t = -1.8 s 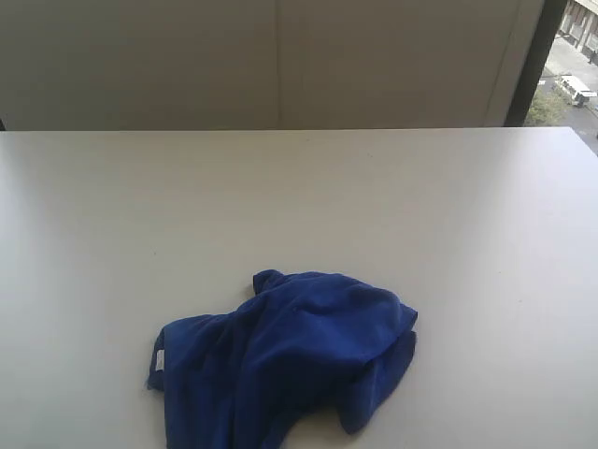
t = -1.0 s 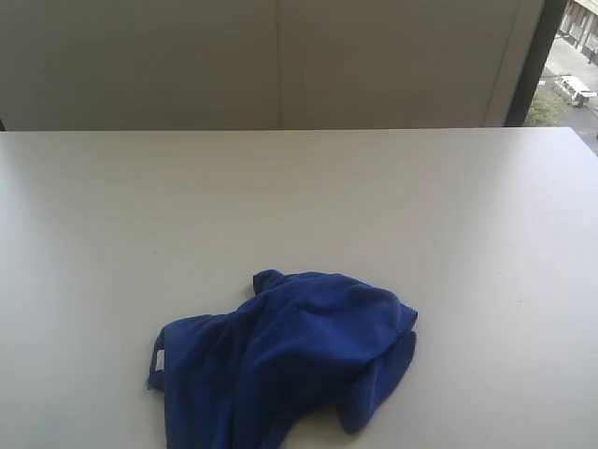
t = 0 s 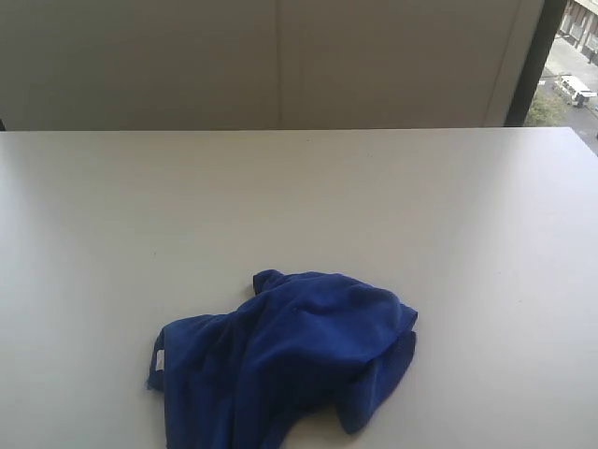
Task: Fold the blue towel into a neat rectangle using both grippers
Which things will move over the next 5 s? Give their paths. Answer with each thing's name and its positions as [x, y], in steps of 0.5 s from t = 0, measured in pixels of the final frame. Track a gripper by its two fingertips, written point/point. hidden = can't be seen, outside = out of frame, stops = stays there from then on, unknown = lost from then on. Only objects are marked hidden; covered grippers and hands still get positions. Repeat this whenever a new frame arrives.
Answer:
blue towel: [276, 357] [276, 357] [276, 357] [276, 357] [276, 358] [277, 358] [277, 359] [271, 338] [188, 246] [154, 245] [149, 239]
robot's left gripper: outside outside [169, 373]/[171, 376] [246, 433]/outside [252, 447]/outside outside outside [171, 331]/[173, 338] outside/[35, 0] outside outside

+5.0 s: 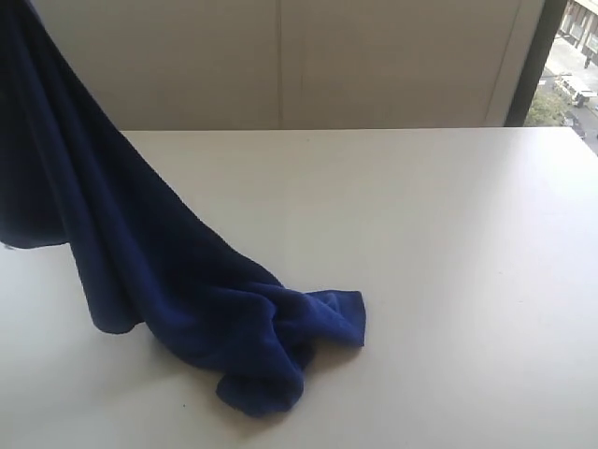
blue towel: [149, 239] [149, 243] [151, 244] [153, 245] [164, 251] [215, 281] [265, 311] [279, 321] [271, 322] [271, 329] [273, 330]
robot's left gripper: outside outside outside outside outside outside outside outside [10, 184]/[16, 188] outside/[26, 205] [43, 136]/[105, 178]
robot's right gripper: outside [434, 273]/[434, 272] [369, 374]/[371, 331] [340, 352]/[351, 325] [389, 239]/[390, 238] [584, 92]/[586, 91] outside [546, 190]/[548, 189] [469, 211]/[470, 210] [418, 223]/[449, 190] [462, 178]/[507, 146]

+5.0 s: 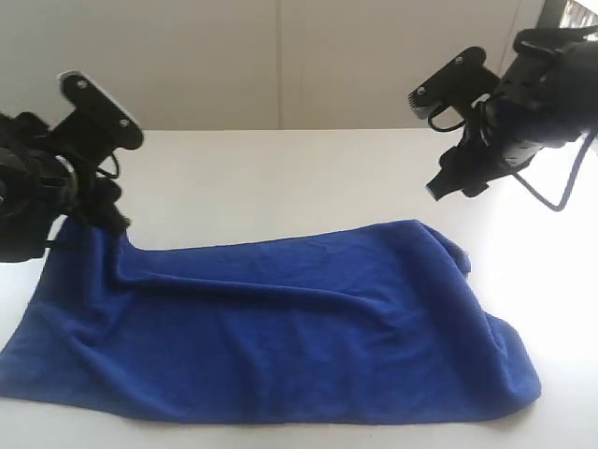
blue towel: [273, 330] [269, 328] [269, 330] [269, 332] [269, 333] [268, 338] [266, 345] [270, 344] [278, 340] [285, 336] [282, 335]
robot's left gripper: [43, 136]/[105, 178] outside/[42, 175] outside/[28, 197] outside/[6, 168] outside/[34, 212] [153, 262]/[182, 278] [154, 324]/[180, 341] [158, 342]/[170, 351] [158, 348]/[161, 350] stops
robot's right gripper: [462, 178]/[507, 146] [430, 273]/[459, 260] [386, 342]/[399, 336] [418, 367]/[420, 366] [416, 369]/[418, 368] [339, 433]/[341, 432] [470, 312]/[498, 297] [466, 324]/[495, 311] [477, 319]/[479, 318] [518, 226]/[519, 225] [501, 214]/[535, 192]

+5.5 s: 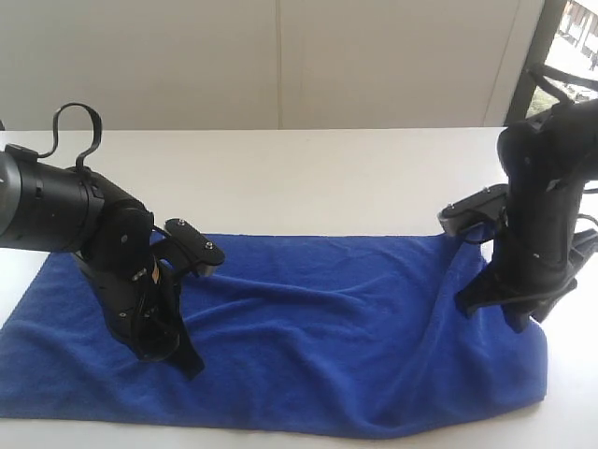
blue towel: [280, 334] [280, 334] [252, 333] [230, 333] stops
robot's right gripper: [514, 329]/[535, 318] [535, 384]/[573, 368] [501, 319]/[503, 318] [387, 272]/[418, 268] [386, 291]/[428, 286] [327, 280]/[365, 281] [328, 270]/[366, 271] [350, 272]/[388, 277] [344, 271]/[379, 280] [349, 274]/[374, 281] [365, 277]/[370, 278]

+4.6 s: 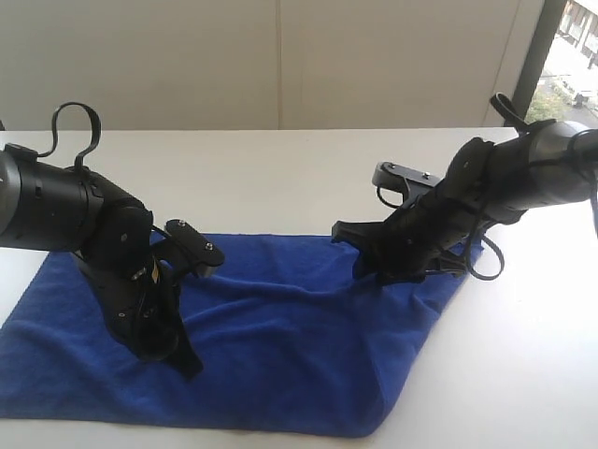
blue towel: [229, 331] [229, 331] [276, 331] [292, 338] [299, 340] [285, 337] [266, 349] [268, 349] [293, 357] [301, 360] [301, 360]
robot's left gripper: [158, 350]/[161, 352] [159, 349]/[161, 352] [157, 351]/[159, 353] [155, 352]/[158, 355] [155, 352]/[158, 354] [88, 250]/[92, 252] [111, 289]/[114, 291] [75, 271]/[117, 307] [58, 263]/[116, 315] [83, 249]/[101, 264] [76, 283]/[80, 284]
robot's right gripper: [349, 275]/[373, 281] [388, 267]/[392, 268] [545, 350]/[550, 348] outside [576, 384]/outside [519, 360]/[523, 358] [462, 365]/[463, 365] [462, 381]/[463, 380] [557, 385]/[557, 385] [561, 293]/[561, 293] [503, 245]/[503, 245]

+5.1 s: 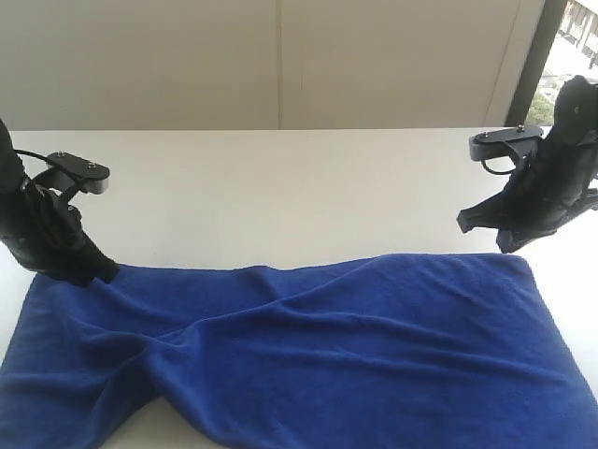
blue towel: [301, 360] [301, 355] [301, 346] stops
robot's left gripper: [85, 277]/[88, 278] [92, 281]/[95, 282] [101, 259]/[104, 260] [71, 222]/[74, 223] [55, 276]/[58, 277] [56, 318]/[59, 319] [43, 380]/[46, 381] [25, 403]/[28, 404] [16, 403]/[19, 404] outside/[1, 289] outside
robot's right gripper: [501, 250]/[501, 250] [499, 271]/[500, 271] [518, 260]/[519, 260] [528, 220]/[528, 220] [520, 250]/[520, 250] [531, 234]/[531, 234] [524, 254]/[524, 254] [527, 288]/[527, 288] [540, 304]/[540, 304] [591, 375]/[591, 375] outside

